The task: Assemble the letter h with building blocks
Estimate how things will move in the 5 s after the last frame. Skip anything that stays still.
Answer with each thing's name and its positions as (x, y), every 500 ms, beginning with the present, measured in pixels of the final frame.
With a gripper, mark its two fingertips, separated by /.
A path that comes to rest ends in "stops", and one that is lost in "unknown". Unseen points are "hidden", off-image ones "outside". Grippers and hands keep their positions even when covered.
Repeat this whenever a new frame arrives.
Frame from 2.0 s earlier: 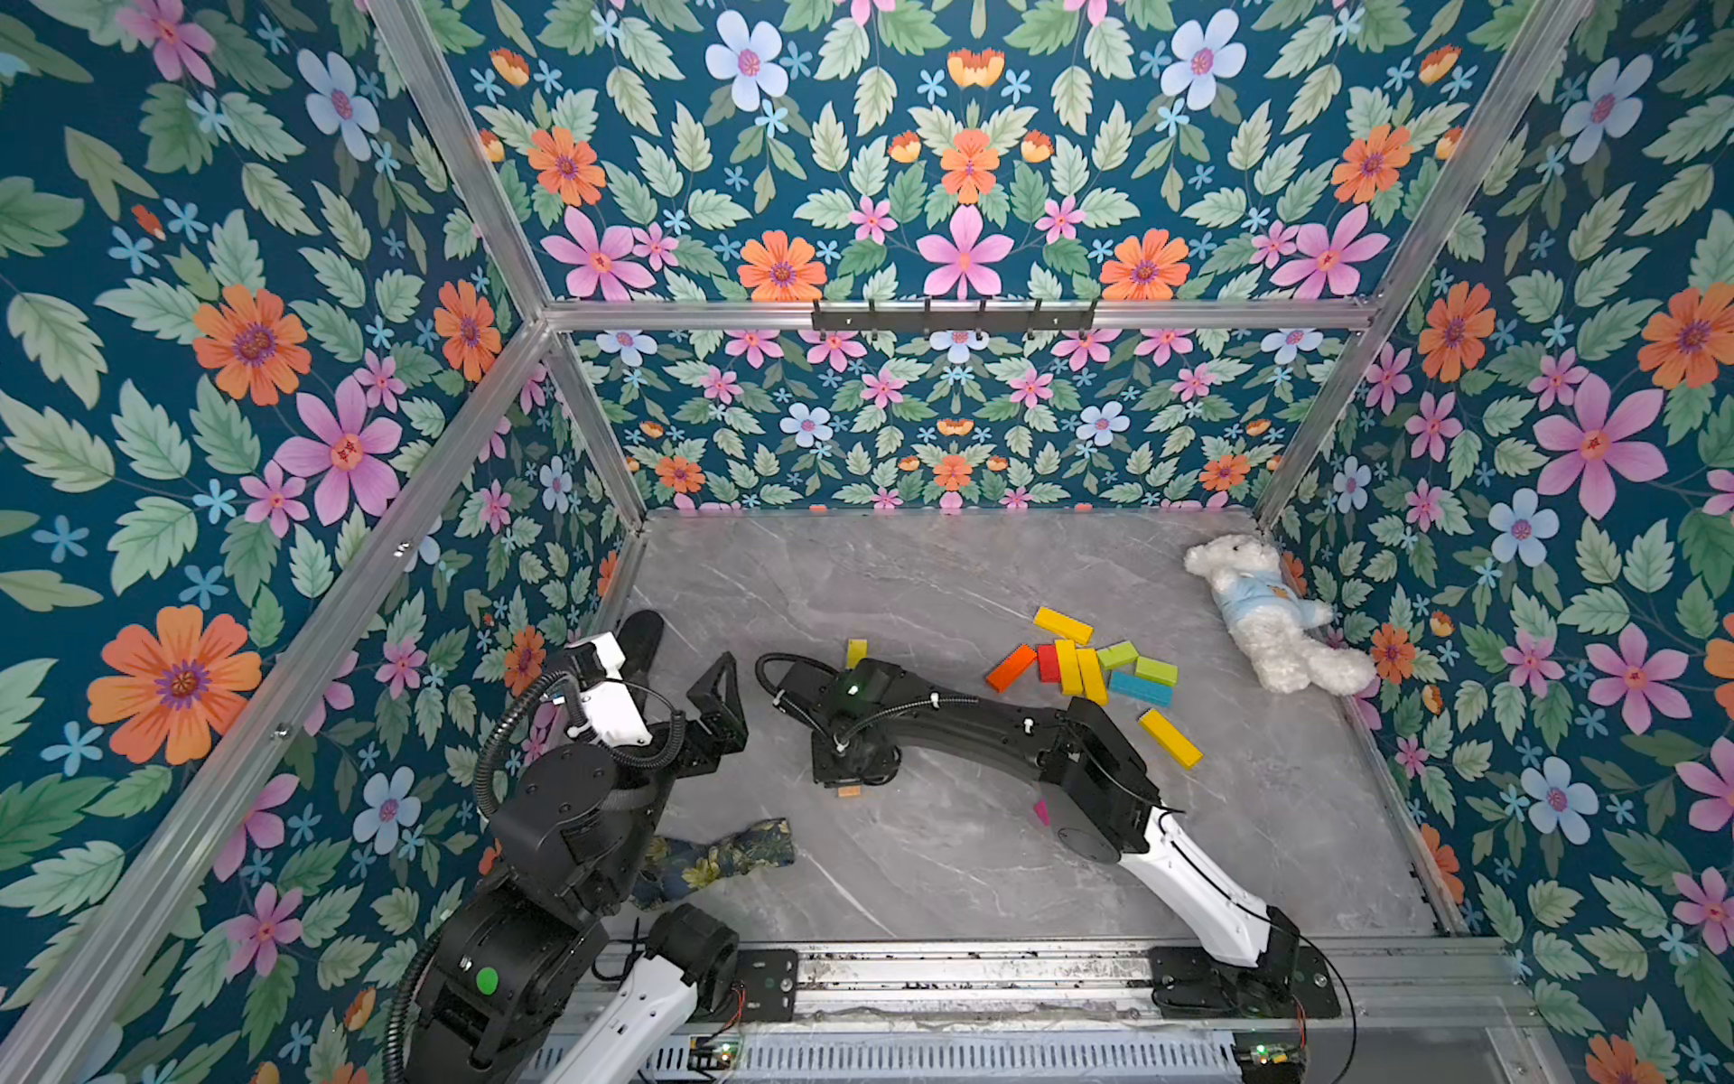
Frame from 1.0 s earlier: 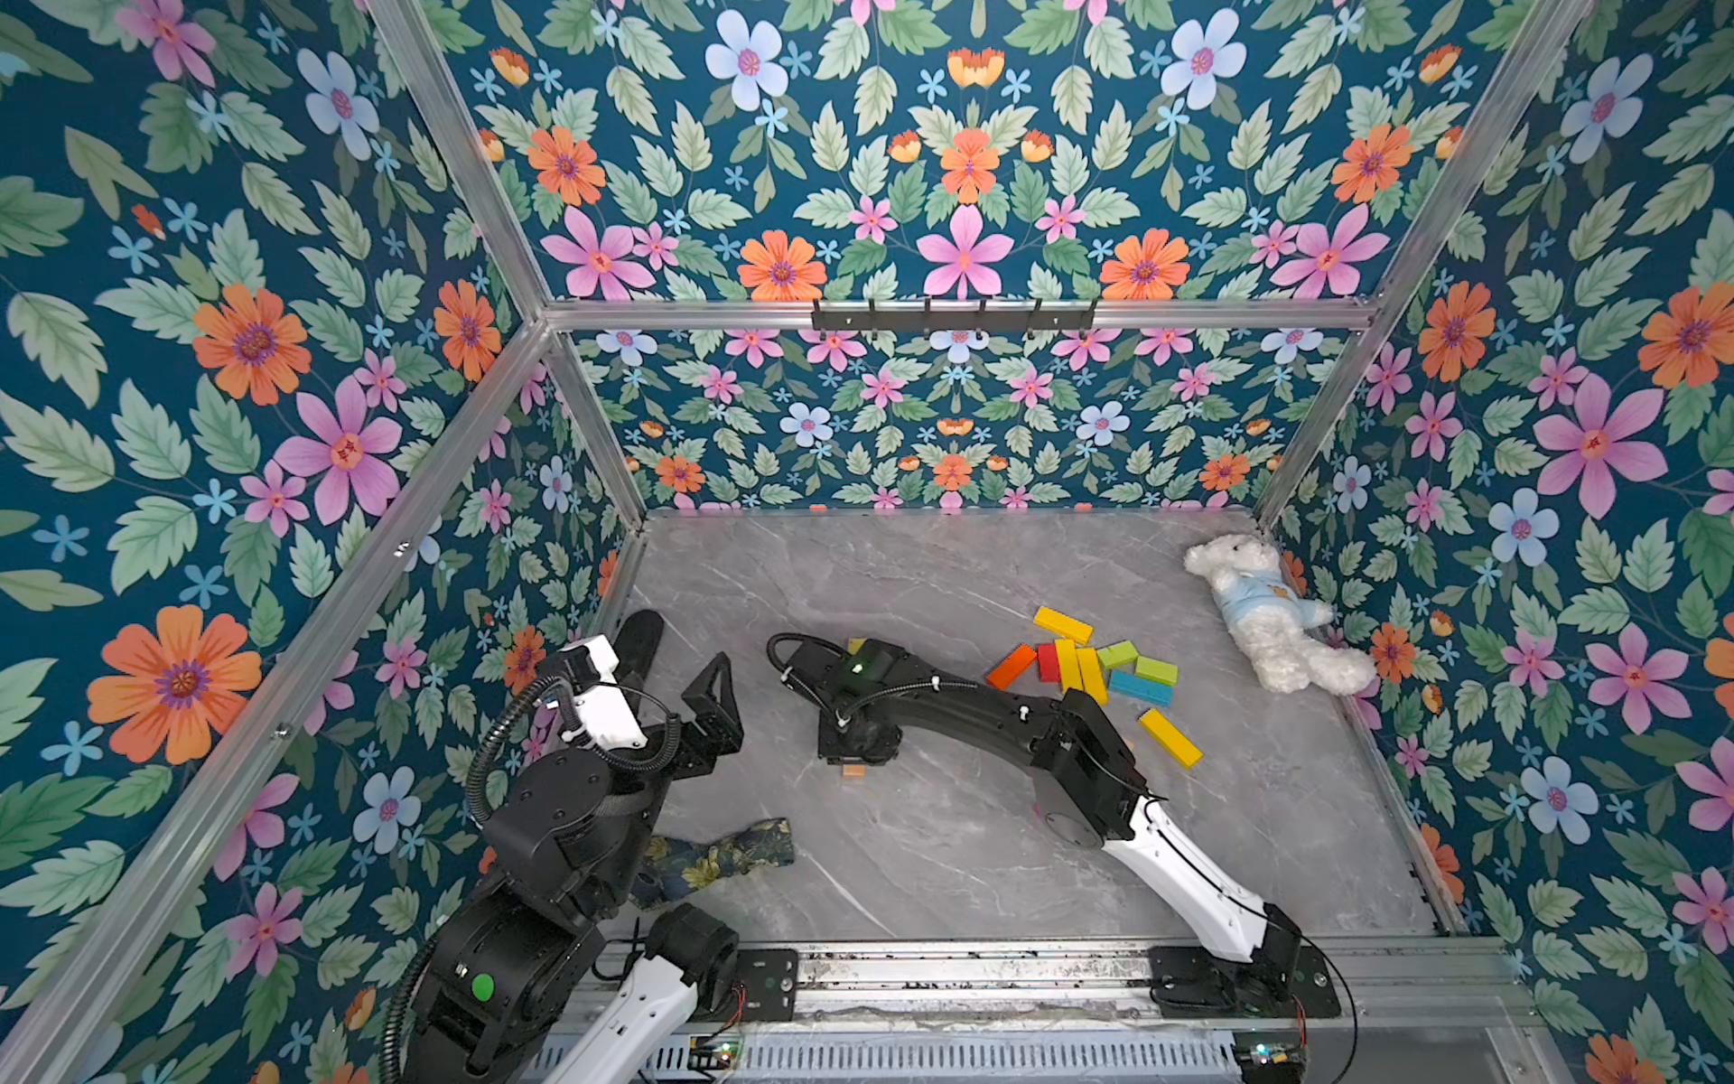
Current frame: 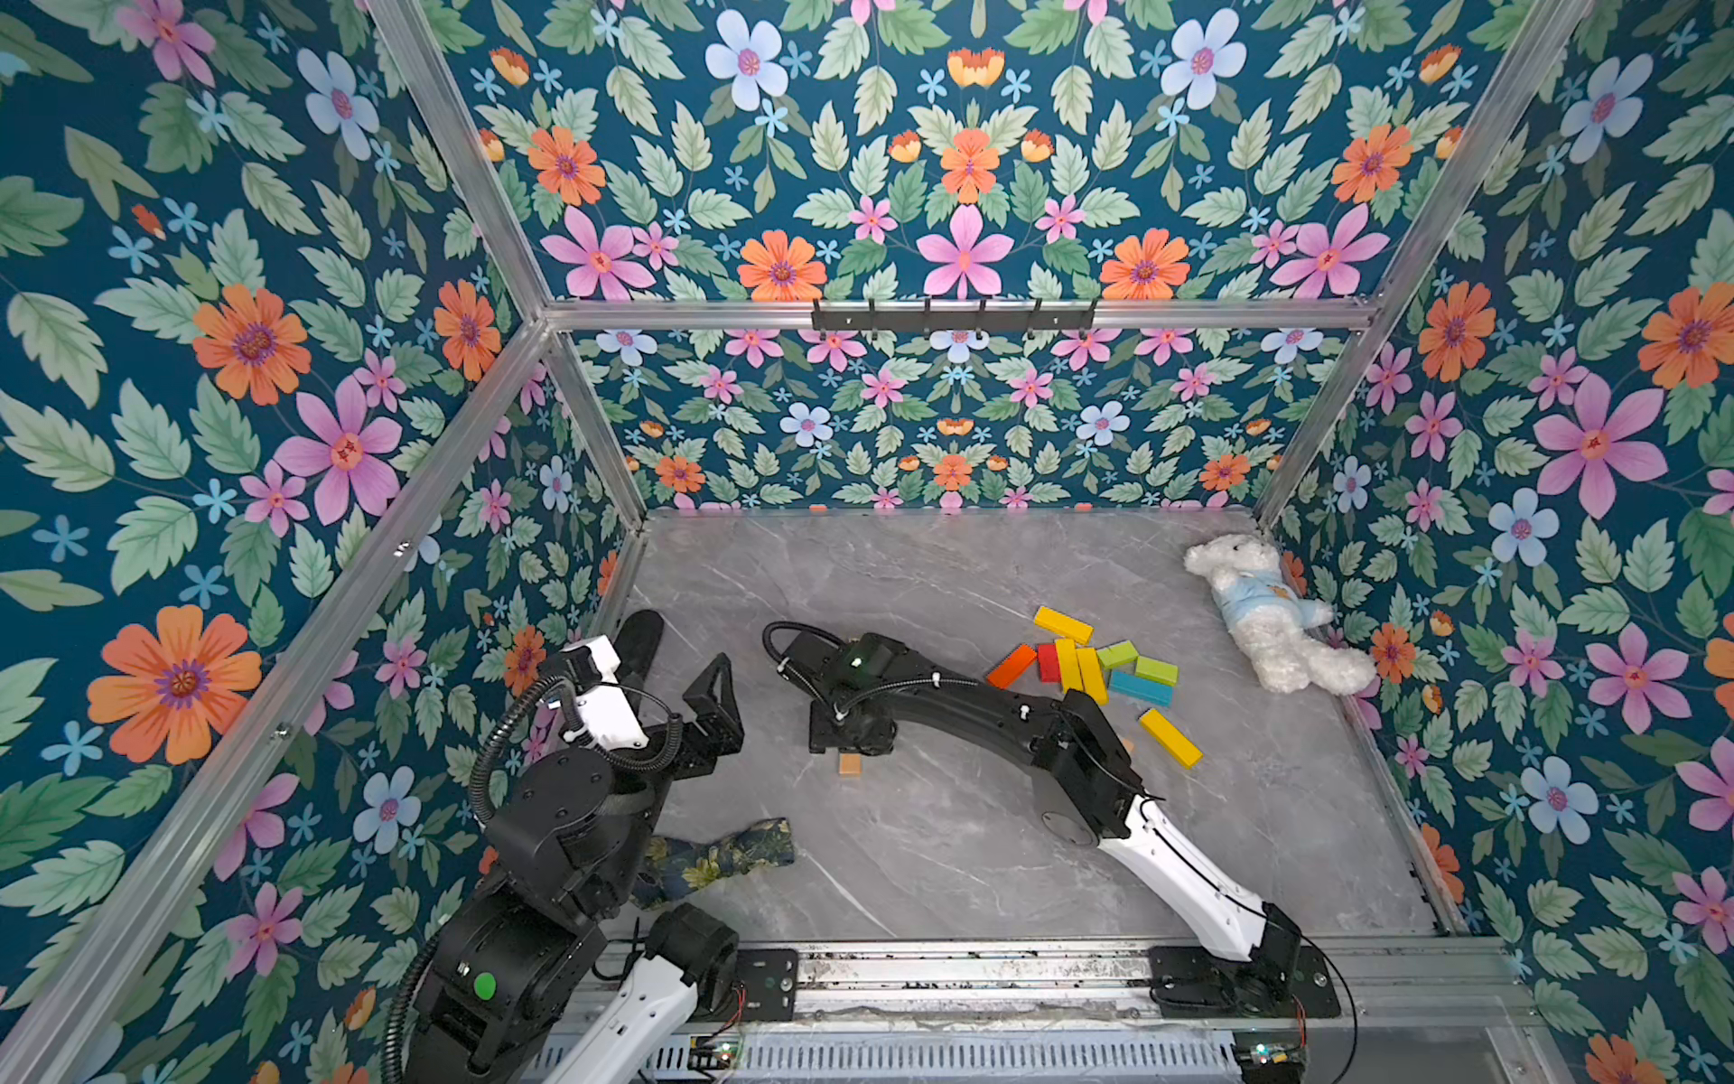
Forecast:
tan wooden block: (1111, 764) (1111, 764) (1111, 764) (1111, 764) (1091, 761) (940, 737) (916, 764) (916, 759) stops
right gripper: (826, 743)/(872, 743) (967, 726)/(1019, 743) (1095, 762)/(1141, 789) (1089, 751)/(1135, 775) (1077, 754)/(1109, 769) (927, 740)/(956, 740) (902, 767)/(932, 767) (902, 756)/(932, 756) stops

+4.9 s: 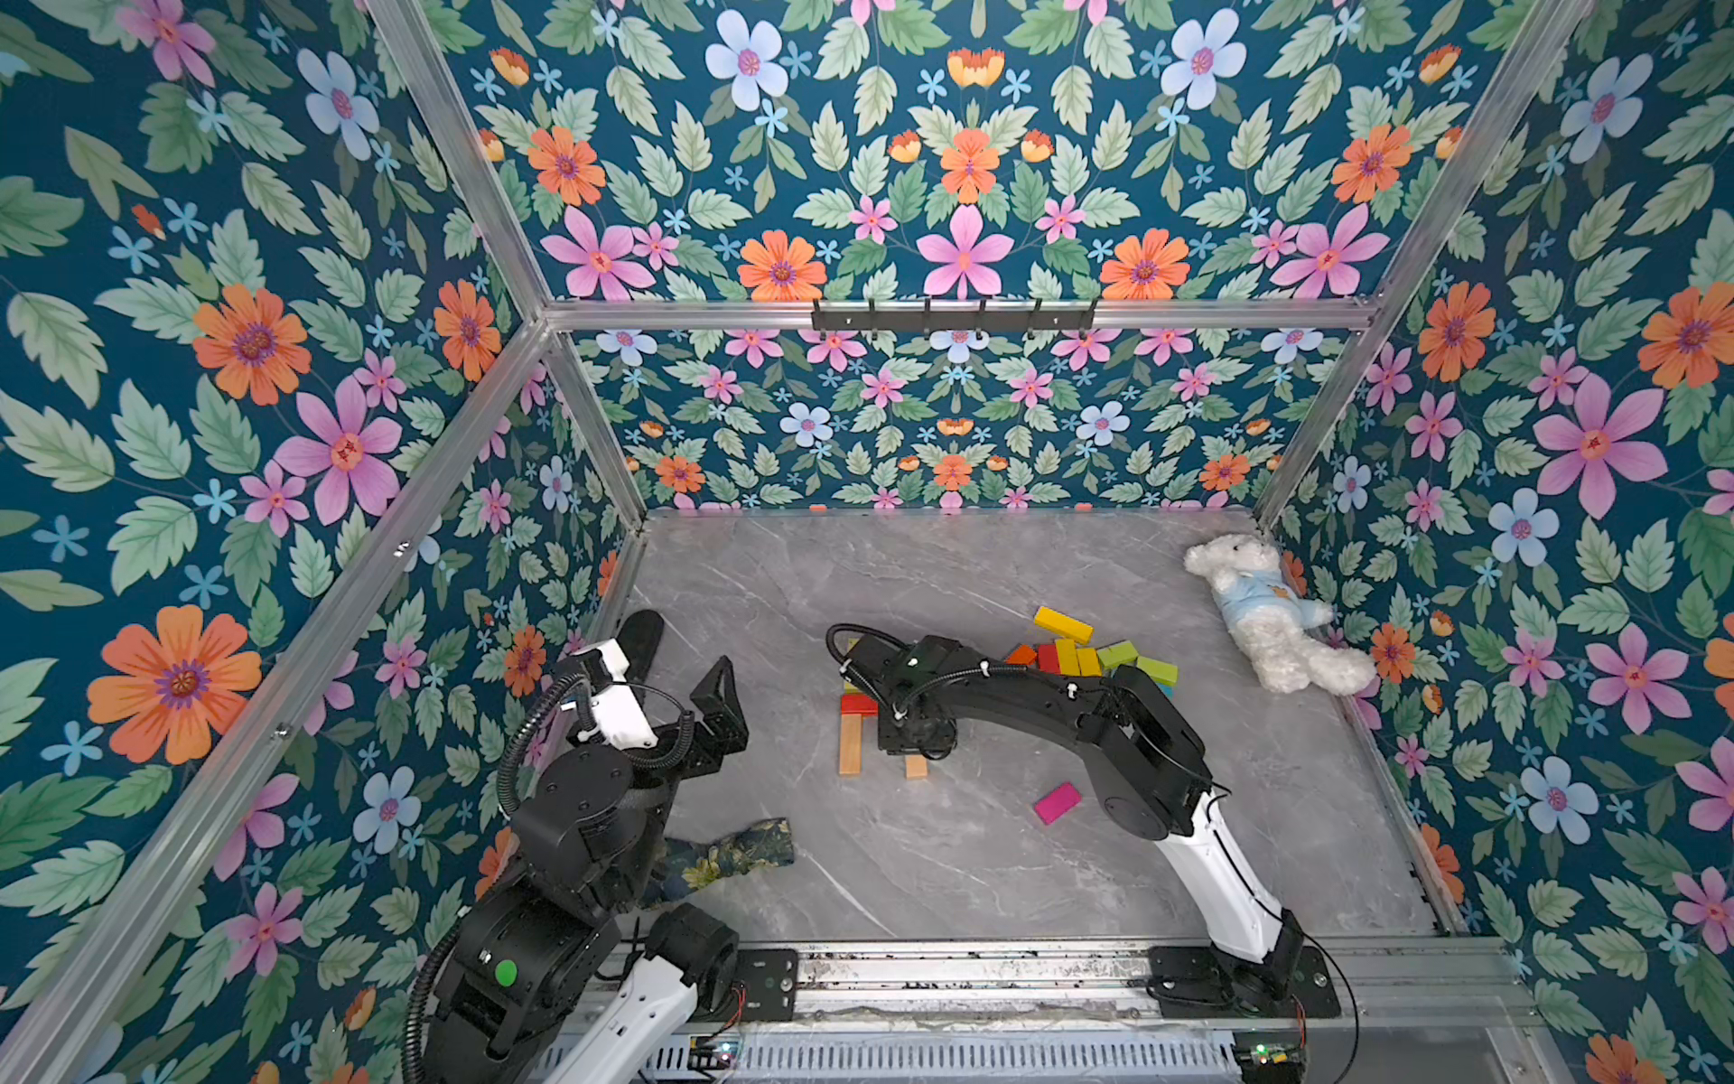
orange block: (1011, 667) (1011, 667) (1011, 667) (1011, 667) (1011, 667) (1011, 667) hidden (1011, 667) (1001, 665) (974, 668) (967, 672)
right gripper: (900, 745)/(932, 745) (896, 742)/(932, 742) (894, 739)/(932, 739) (891, 734)/(932, 734) (891, 732)/(932, 732) (902, 725)/(943, 727) (952, 689)/(999, 703) (984, 662)/(1030, 684) (985, 658)/(1020, 671) (960, 661)/(992, 663) (954, 668)/(986, 668)

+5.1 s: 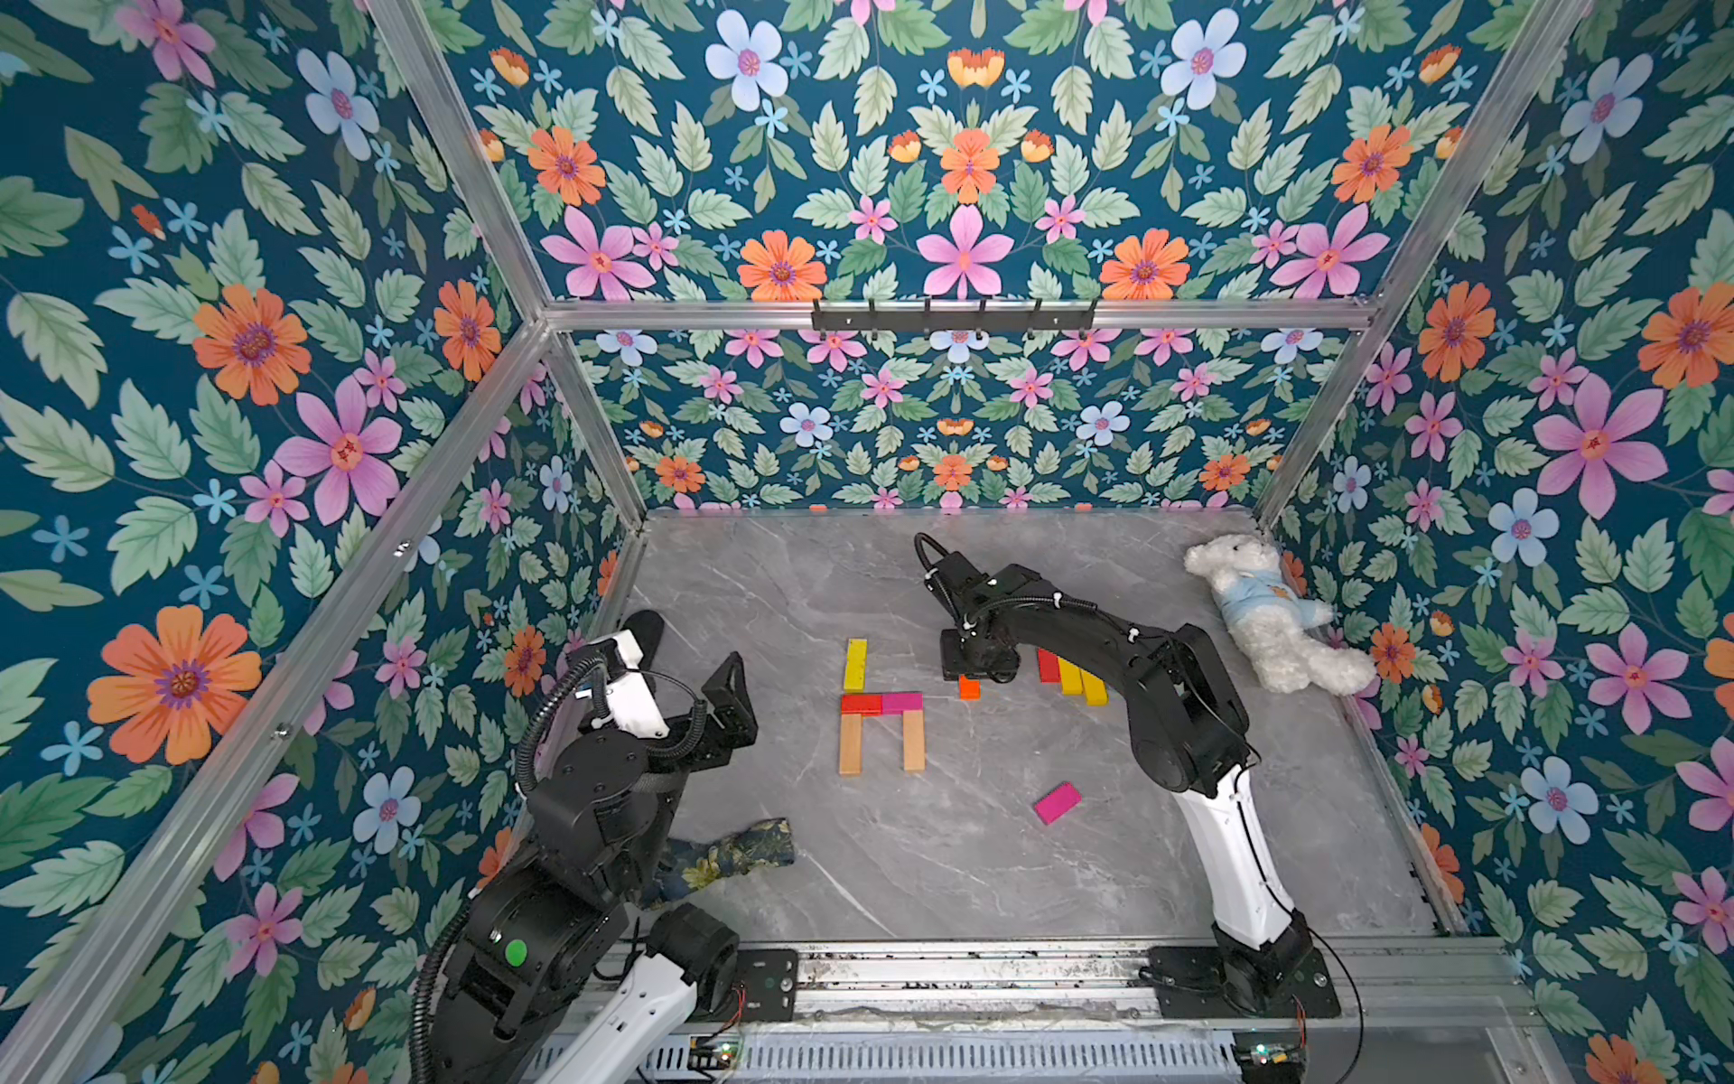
short red block: (1049, 661) (1049, 661) (1049, 661) (1049, 661) (1049, 661) hidden (1046, 661) (1032, 668) (1008, 707) (997, 718) (998, 729)
left gripper: (653, 612)/(737, 650) (653, 612)/(737, 650) (654, 612)/(738, 649) (657, 612)/(745, 643) (664, 607)/(759, 634) (664, 607)/(759, 634) (664, 608)/(759, 637) (663, 610)/(758, 640) (657, 612)/(769, 646) (653, 612)/(821, 658) (653, 612)/(824, 657)
right gripper: (954, 669)/(986, 669) (948, 669)/(981, 669) (943, 652)/(981, 652) (974, 615)/(1022, 618) (1062, 667)/(1108, 688) (1035, 671)/(1081, 691) (1030, 659)/(1065, 669) (1016, 667)/(1049, 668) (992, 700)/(1030, 704) (984, 698)/(1032, 705) (984, 718)/(1028, 718)

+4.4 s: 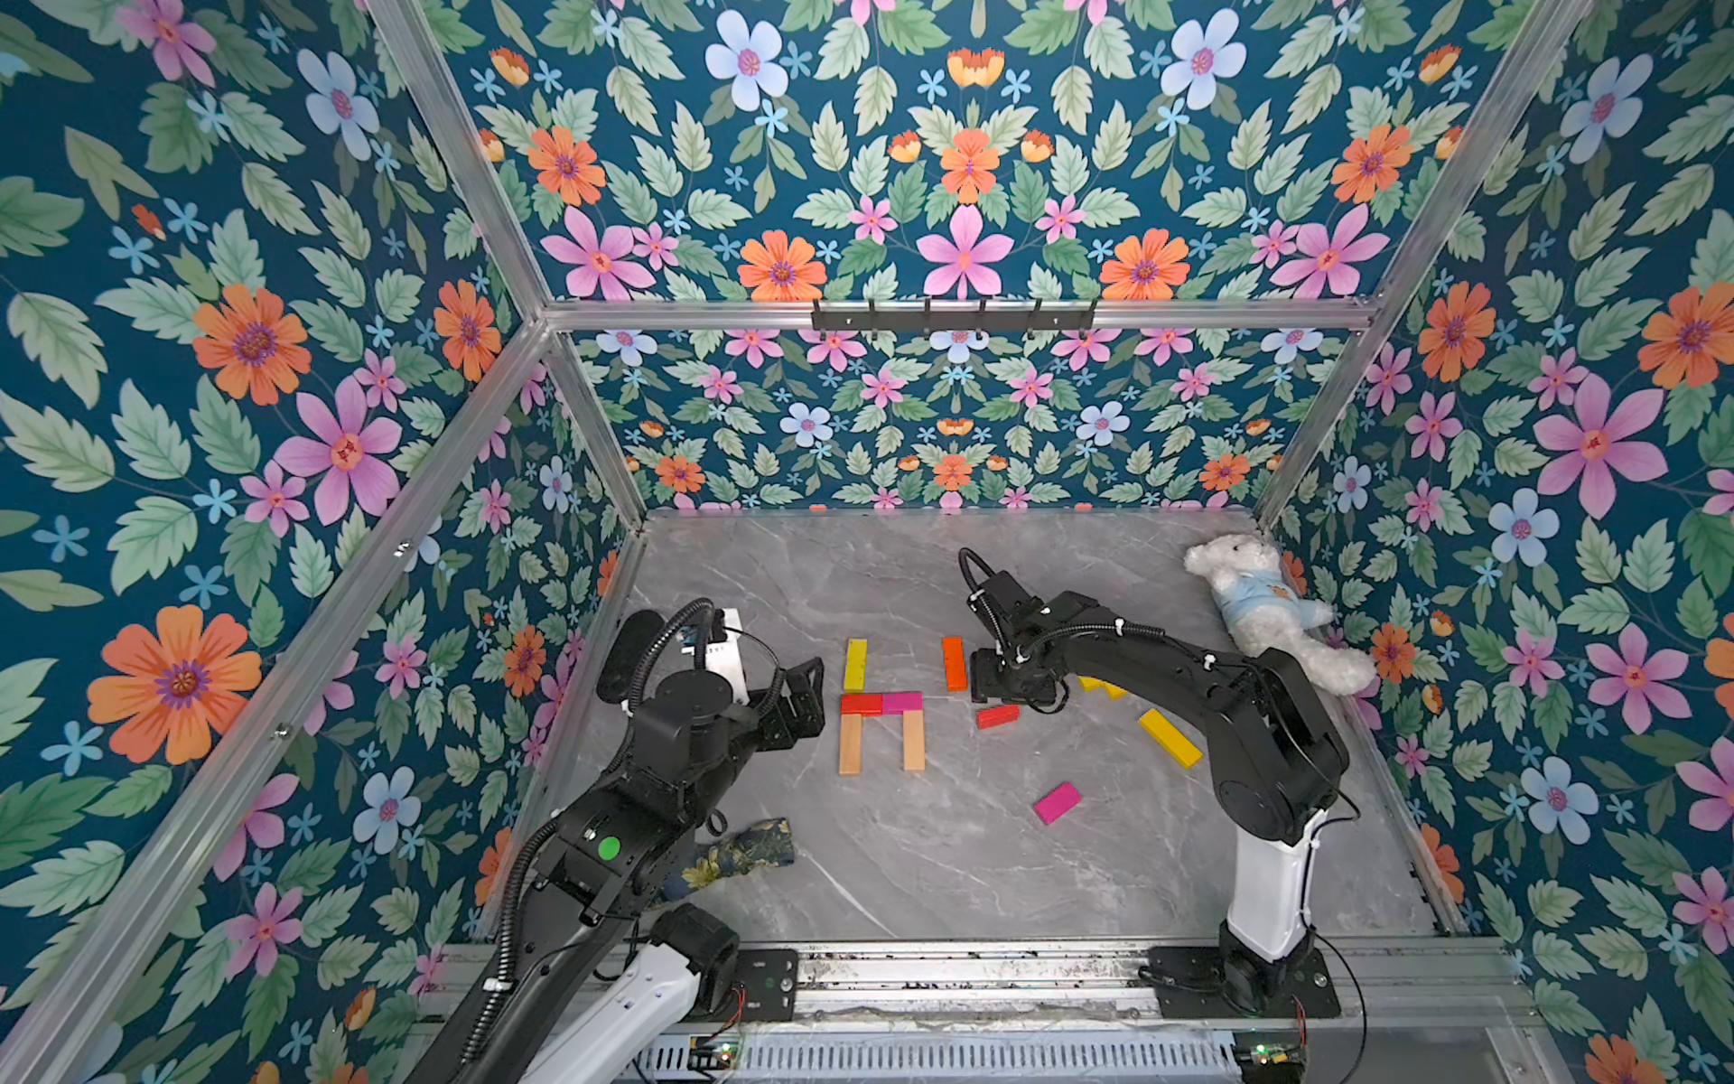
short red block: (997, 715) (998, 727) (999, 738) (1000, 743) (1000, 743) (978, 710) (967, 707) stops
right gripper: (984, 694)/(1032, 702) (984, 714)/(1029, 715) (984, 734)/(1025, 729) (982, 744)/(1024, 735) (981, 745)/(1024, 737) (956, 715)/(1002, 710) (946, 710)/(992, 707) (945, 709)/(991, 706) (942, 704)/(989, 701) (939, 699)/(991, 698) (986, 734)/(1040, 734)

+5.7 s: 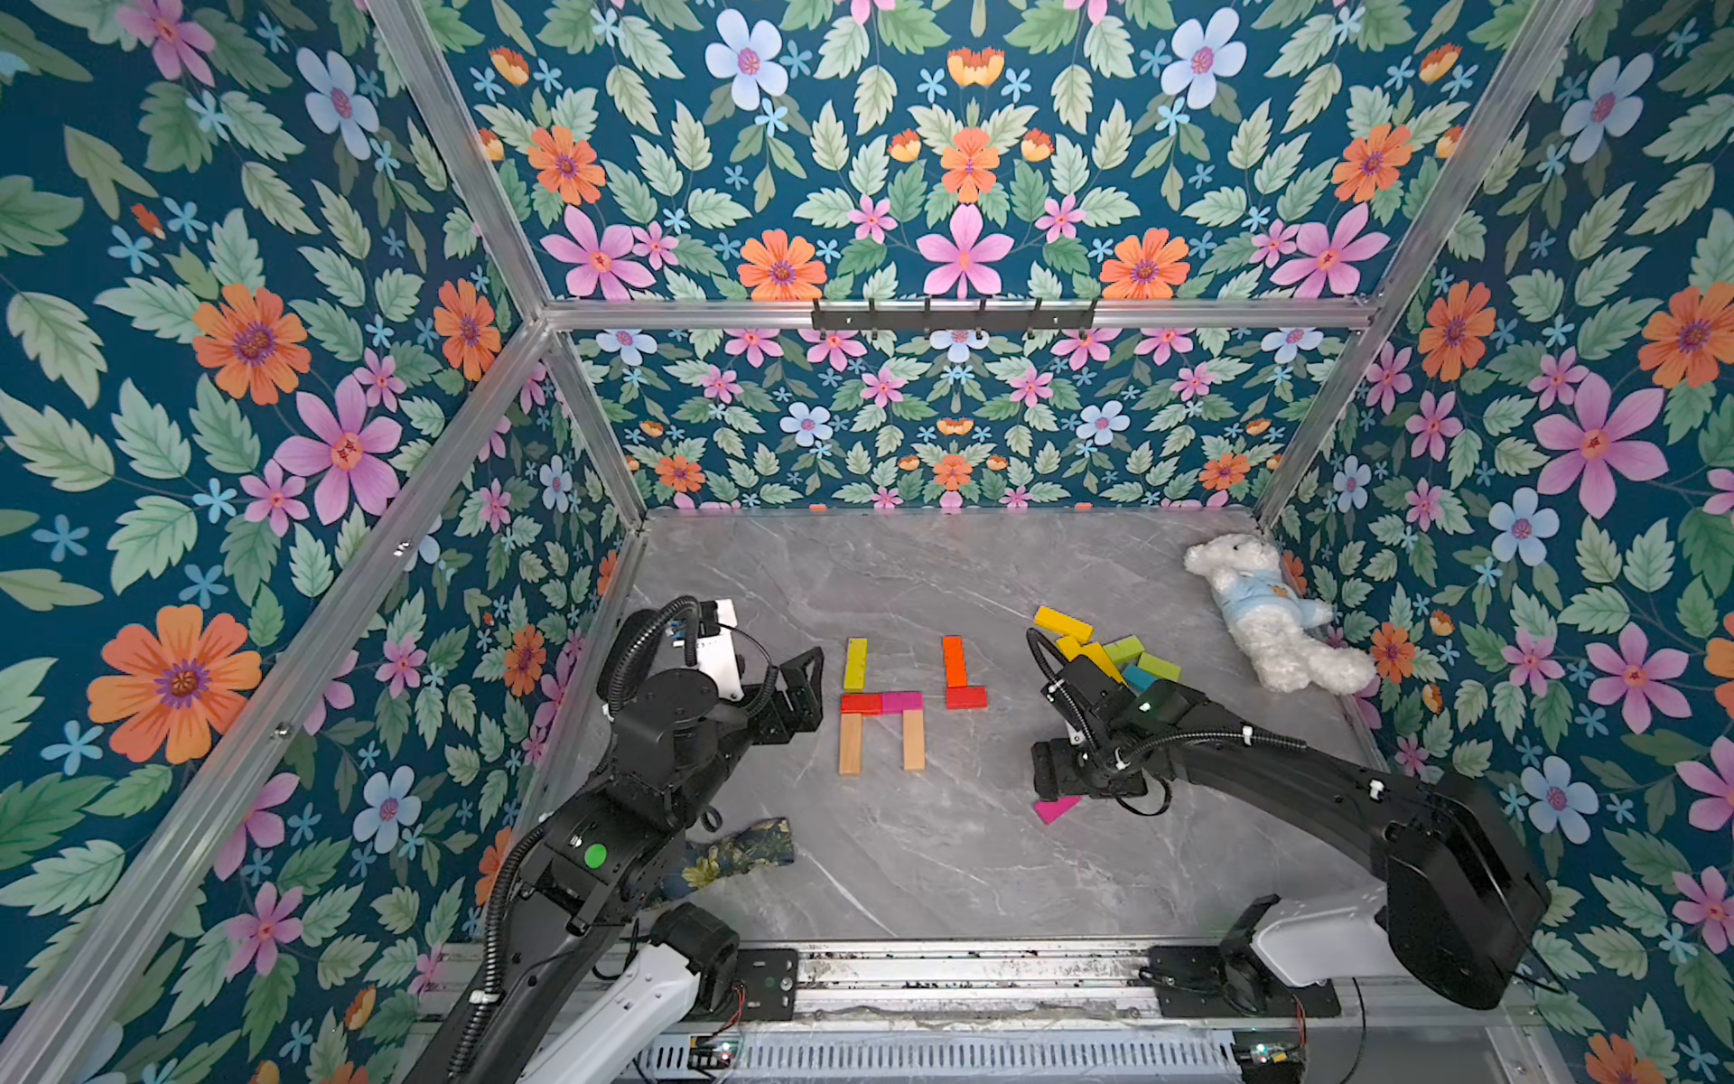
short magenta block: (1057, 802) (1055, 804) (1052, 807) (1051, 797) (1028, 718) (1020, 695) stops
right gripper: (1043, 791)/(1097, 786) (1033, 802)/(1083, 789) (1028, 813)/(1075, 795) (1029, 805)/(1075, 790) (1005, 722)/(1052, 717) (997, 696)/(1046, 694) stops

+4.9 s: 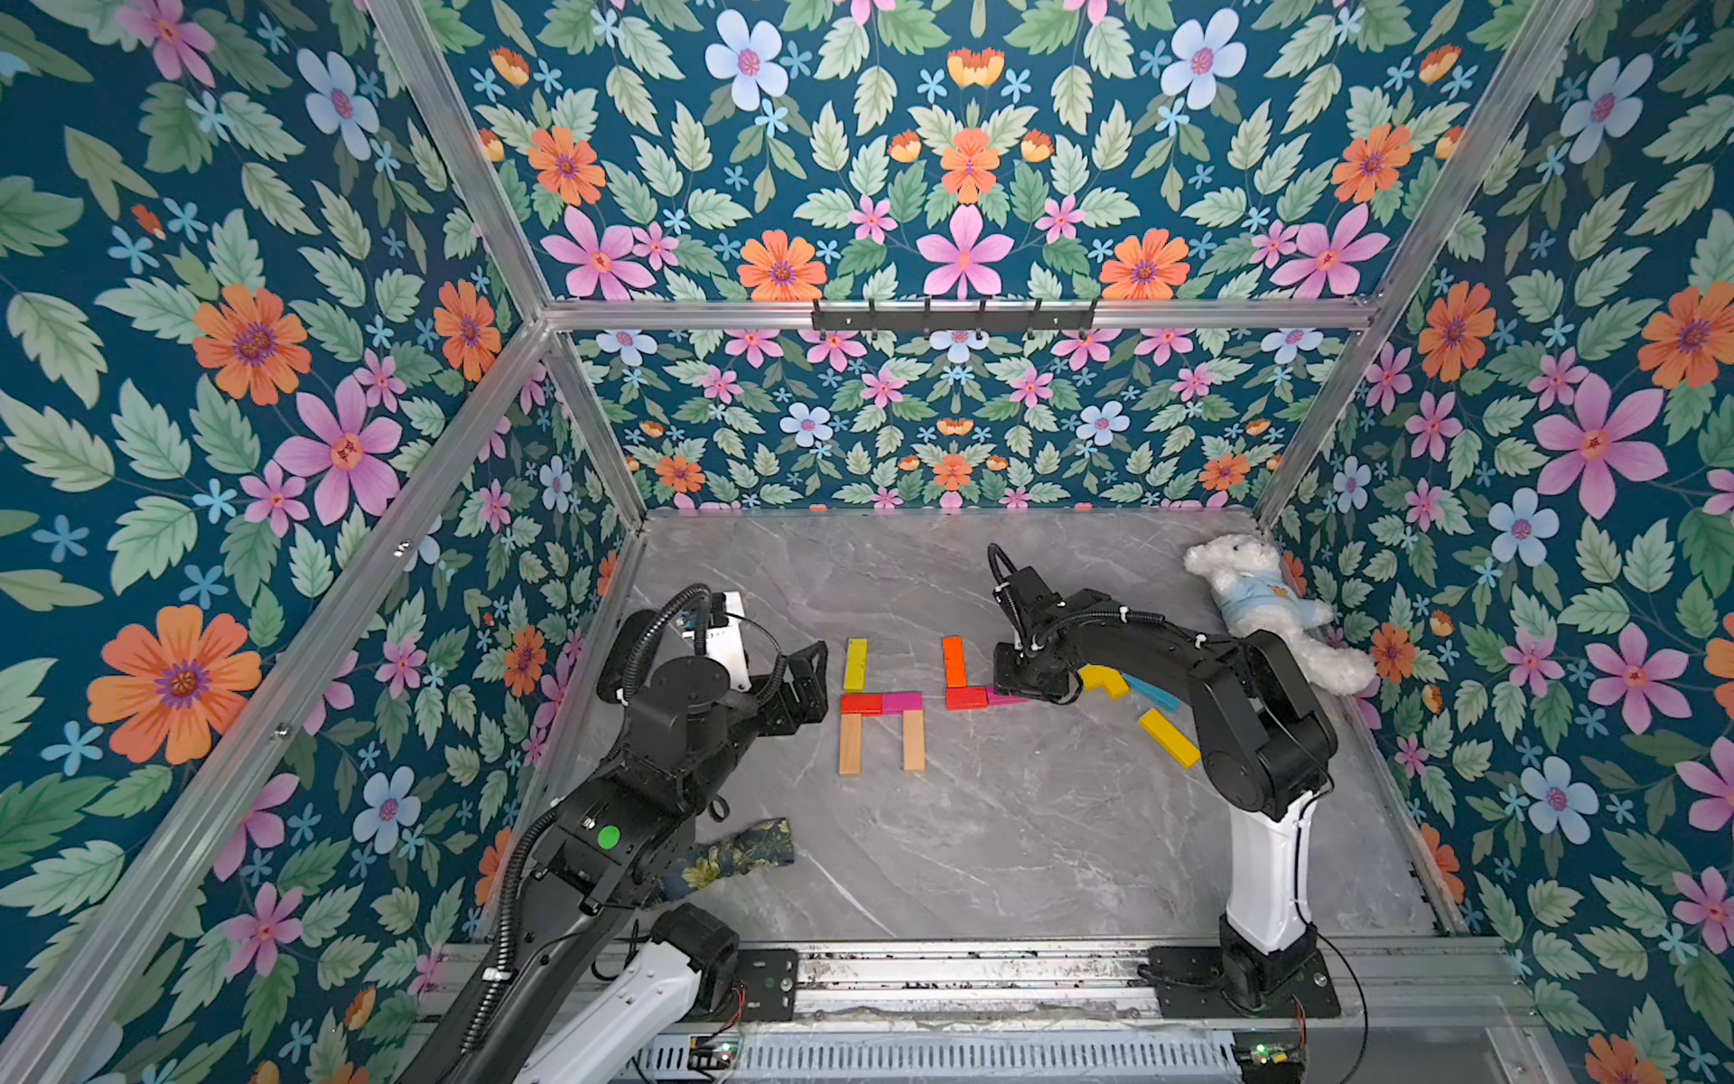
long yellow block: (1170, 737) (1170, 737) (1170, 737) (1170, 737) (1169, 737) (1158, 737) (1137, 737) (1065, 731) (979, 746) (957, 751) (956, 747)
right gripper: (1005, 686)/(1054, 691) (1002, 688)/(1051, 694) (1015, 679)/(1068, 690) (1097, 691)/(1152, 714) (1125, 711)/(1183, 740) (1119, 706)/(1175, 733) (1117, 727)/(1155, 741) (1051, 730)/(1084, 734) (966, 746)/(998, 747) (944, 751)/(976, 751) (943, 747)/(975, 747)

